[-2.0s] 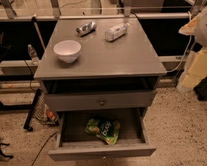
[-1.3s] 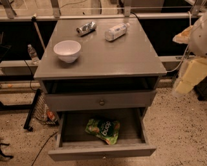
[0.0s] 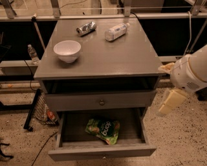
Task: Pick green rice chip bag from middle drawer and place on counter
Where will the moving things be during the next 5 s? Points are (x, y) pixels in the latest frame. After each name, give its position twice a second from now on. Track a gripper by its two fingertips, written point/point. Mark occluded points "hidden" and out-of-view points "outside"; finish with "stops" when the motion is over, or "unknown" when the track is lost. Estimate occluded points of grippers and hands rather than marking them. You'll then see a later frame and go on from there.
robot gripper with yellow fingers: (158, 69)/(158, 115) (151, 81)/(149, 123) (146, 88)/(142, 127) (141, 94)/(136, 131) (136, 101)/(129, 136) (130, 105)/(123, 138) (125, 108)/(117, 139) (124, 109)/(117, 141) (123, 113)/(116, 143) (122, 115)/(114, 143) (117, 113)/(110, 141)

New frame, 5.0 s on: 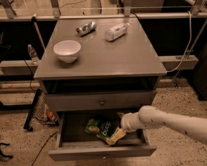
robot gripper with yellow fingers: (117, 113)/(110, 141) (113, 112)/(106, 140) (111, 112)/(104, 139) (109, 113)/(101, 139) (108, 113)/(99, 138) (106, 116)/(98, 137) (105, 120)/(99, 133) (105, 120)/(99, 132) stops

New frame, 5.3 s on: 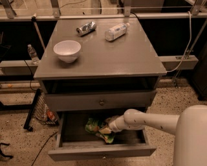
robot gripper with yellow fingers: (105, 121)/(99, 131) (105, 121)/(99, 131) (105, 121)/(99, 131) (105, 121)/(99, 131) (105, 121)/(99, 131) (106, 118)/(98, 136) (104, 121)/(98, 133) (104, 120)/(99, 131) (104, 120)/(100, 129) (103, 120)/(98, 129) (102, 119)/(98, 130)

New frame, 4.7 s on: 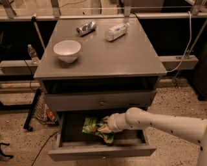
green rice chip bag: (101, 128) (101, 128) (102, 127) (106, 126) (110, 124) (116, 120) (128, 111) (132, 108) (141, 100) (149, 92) (154, 87)
robot gripper with yellow fingers: (102, 120)/(98, 130) (102, 119)/(98, 129) (103, 119)/(99, 129) (106, 118)/(103, 129) (110, 116)/(107, 127) (116, 111)/(113, 123) (129, 102)/(125, 114) (132, 100)/(128, 112) (141, 92)/(136, 104) (148, 84)/(145, 97) (153, 79)/(149, 92)

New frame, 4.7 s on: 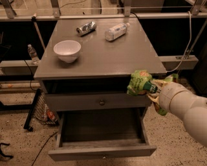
green rice chip bag: (152, 89) (155, 86) (156, 82) (152, 74) (144, 58) (140, 50) (142, 44) (140, 41) (136, 42) (133, 42) (133, 41)
robot gripper with yellow fingers: (151, 81)/(147, 94) (153, 77)/(150, 91) (154, 74)/(150, 88) (150, 67)/(147, 80) (142, 51)/(139, 64) (138, 43)/(136, 56) (142, 37)/(139, 50) (140, 34)/(137, 47) (136, 35)/(133, 47) (133, 35)/(130, 47) (132, 34)/(129, 47)

